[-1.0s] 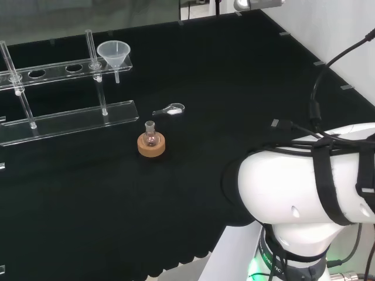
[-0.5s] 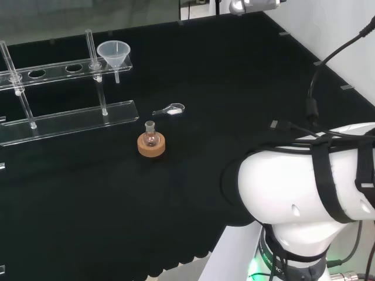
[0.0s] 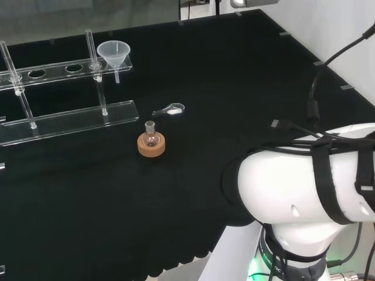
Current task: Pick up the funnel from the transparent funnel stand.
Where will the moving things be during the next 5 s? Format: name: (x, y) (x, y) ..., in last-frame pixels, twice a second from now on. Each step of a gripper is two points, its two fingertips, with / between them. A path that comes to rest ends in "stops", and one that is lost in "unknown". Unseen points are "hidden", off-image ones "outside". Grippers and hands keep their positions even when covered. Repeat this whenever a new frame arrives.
robot gripper: outside outside (154, 4)/(158, 0) (140, 12)/(145, 4) (120, 26)/(126, 16) (104, 45)/(110, 33) (102, 55)/(108, 43) (106, 61)/(112, 49) (106, 64)/(111, 51) (102, 61)/(108, 49) (101, 71)/(107, 57)

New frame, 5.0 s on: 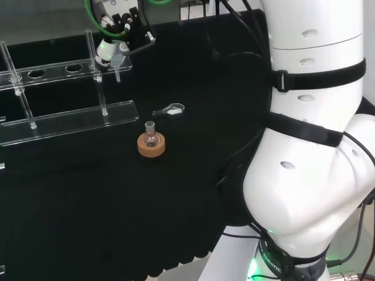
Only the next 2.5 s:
translucent plastic funnel: (114, 56) (114, 56) (114, 56) (112, 50) (109, 29) (107, 14)
robot gripper: (101, 71)/(107, 57) (104, 71)/(109, 59) (107, 71)/(111, 60) (109, 67)/(110, 61) (107, 50)/(108, 44) (104, 35)/(105, 29)

